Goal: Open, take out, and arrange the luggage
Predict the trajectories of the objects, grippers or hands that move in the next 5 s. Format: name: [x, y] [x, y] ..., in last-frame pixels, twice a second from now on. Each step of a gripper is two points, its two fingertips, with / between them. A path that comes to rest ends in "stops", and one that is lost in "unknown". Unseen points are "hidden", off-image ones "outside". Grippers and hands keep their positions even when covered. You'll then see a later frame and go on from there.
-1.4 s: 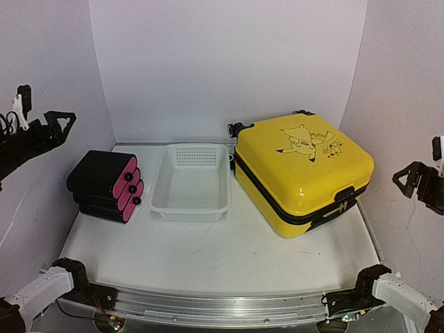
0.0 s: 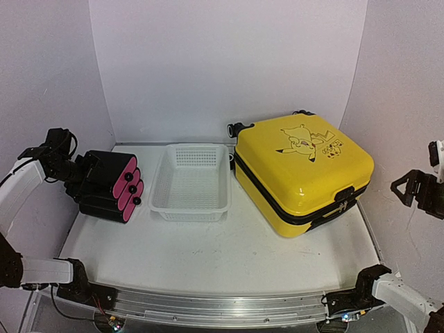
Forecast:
white plastic basket: [191, 182] [191, 182] [191, 182] [191, 185] [188, 198] [172, 216] [165, 223] [164, 224] [147, 227] stops
black and pink drawer organizer: [106, 186] [107, 184] [108, 182] [109, 180] [109, 180] [109, 180] [109, 180] [109, 180] [109, 180] [108, 176] [108, 176]
robot's left gripper: [91, 194]/[103, 168] [87, 191]/[103, 169] [92, 165]/[112, 150] [167, 183]/[188, 183] [172, 214]/[188, 219] [134, 243]/[153, 247] [131, 227]/[154, 228] [200, 217]/[222, 228] [184, 236]/[189, 245] [161, 245]/[165, 258] [190, 180]/[221, 191]
robot's right gripper: [391, 184]/[415, 195] [389, 185]/[412, 196] [386, 186]/[409, 197] [374, 188]/[396, 198] [373, 191]/[394, 201] [362, 193]/[383, 203] [356, 194]/[377, 204] [356, 192]/[377, 203] [355, 198]/[375, 208] stops

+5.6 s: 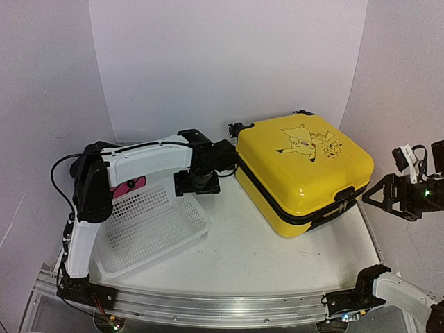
white plastic basket: [144, 228] [137, 232] [131, 229] [111, 229] [102, 228] stops
yellow Pikachu suitcase: [300, 171] [300, 171] [300, 171] [300, 171] [300, 171] [300, 171] [298, 172] [284, 177] [261, 184] stops
robot's left gripper: [182, 193]/[207, 191] [175, 208]/[191, 211] [180, 205]/[196, 208] [158, 227]/[170, 232] [152, 208]/[180, 220] [218, 194]/[241, 201] [230, 208]/[251, 220] [209, 215]/[230, 227] [207, 217]/[229, 228] [249, 246]/[266, 264] [232, 222]/[256, 234]
robot's right gripper: [362, 196]/[382, 206] [360, 198]/[379, 208] [357, 195]/[377, 205] [357, 195]/[377, 205] [349, 192]/[372, 202] [333, 126]/[357, 133] [332, 133]/[352, 142] [322, 141]/[343, 150] [323, 171]/[344, 186] [324, 209]/[341, 222] [298, 220]/[323, 222]

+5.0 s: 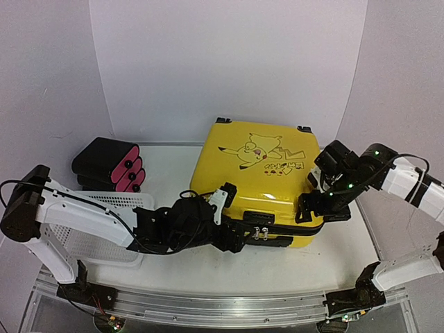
yellow Pikachu suitcase: [261, 184] [255, 178] [249, 172] [245, 168] stops
robot's left gripper: [229, 219]/[253, 230] [203, 194]/[229, 201] [192, 200]/[218, 208] [173, 173]/[202, 179] [166, 167]/[193, 173] [157, 170]/[181, 180] [149, 177]/[170, 189] [144, 178]/[165, 189] [144, 181]/[164, 191] [149, 195]/[171, 200] [169, 208]/[191, 207]
robot's right gripper: [297, 219]/[324, 219] [286, 201]/[313, 194] [251, 211]/[276, 201] [239, 217]/[256, 209] [245, 206]/[260, 204] [235, 212]/[251, 211] [235, 209]/[248, 208] [240, 207]/[253, 207] [237, 209]/[244, 208] [247, 211]/[248, 211] [267, 214]/[268, 214]

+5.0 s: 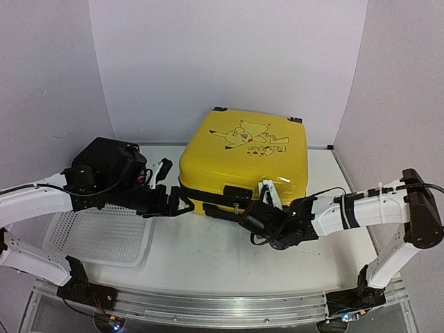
robot's left gripper: [171, 209]/[193, 207] [173, 207]/[195, 203] [185, 208]/[205, 209] [195, 229]/[212, 217] [207, 232]/[217, 219] [226, 227]/[235, 213] [227, 221]/[233, 214] [225, 219]/[228, 214] [216, 216]/[219, 212] [213, 215]/[216, 211] [208, 213]/[211, 209]
robot's right gripper: [270, 214]/[270, 214] [302, 218]/[302, 218] [279, 221]/[279, 221] [270, 222]/[271, 222] [270, 222]/[270, 222] [269, 222]/[269, 222] [270, 222]/[270, 222] [286, 224]/[286, 224] [297, 220]/[297, 220] [300, 213]/[301, 213] [297, 208]/[298, 207]

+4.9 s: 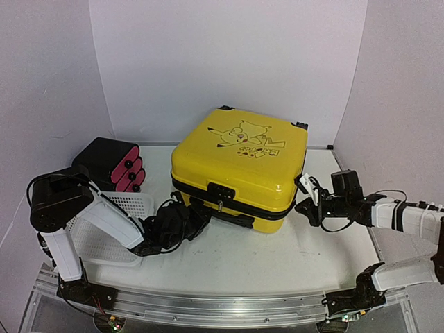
yellow Pikachu suitcase: [242, 169] [246, 170] [251, 170] stops
robot's left gripper: [207, 213]/[210, 209] [219, 216]/[223, 213] [231, 223]/[247, 225] [228, 209]/[248, 214] [231, 210]/[248, 213] [234, 210]/[248, 213] [238, 211]/[241, 212] [233, 212]/[233, 212] [223, 202]/[243, 208] [233, 197]/[251, 202] [234, 200]/[245, 203]
robot's right gripper: [297, 208]/[297, 208] [303, 213]/[324, 217] [310, 230]/[333, 237] [289, 236]/[314, 239] [288, 230]/[313, 234] [285, 231]/[308, 235] [282, 227]/[295, 231] [270, 221]/[278, 225] [276, 223]/[286, 227] [288, 219]/[298, 223] [292, 217]/[302, 221]

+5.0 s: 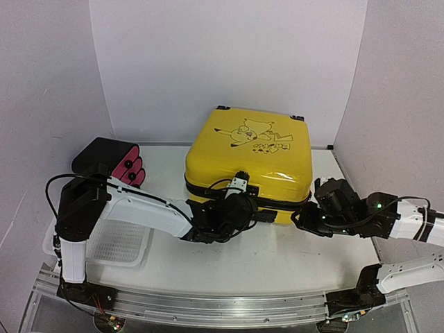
robot's left gripper: [234, 200]/[244, 203] [236, 204]/[240, 205] [239, 204]/[239, 205] [238, 204]/[238, 204] [222, 189]/[223, 189] [228, 202]/[245, 208] [233, 201]/[248, 206] [236, 202]/[236, 202] [230, 201]/[230, 201] [229, 202]/[229, 202] [222, 200]/[222, 201]
robot's right gripper: [292, 217]/[302, 221] [296, 218]/[306, 222] [294, 222]/[303, 225] [288, 224]/[297, 227] [283, 222]/[290, 225] [288, 216]/[295, 220] [292, 216]/[298, 219] [288, 219]/[293, 222] [261, 219]/[270, 226] [248, 208]/[256, 219] [260, 209]/[265, 219]

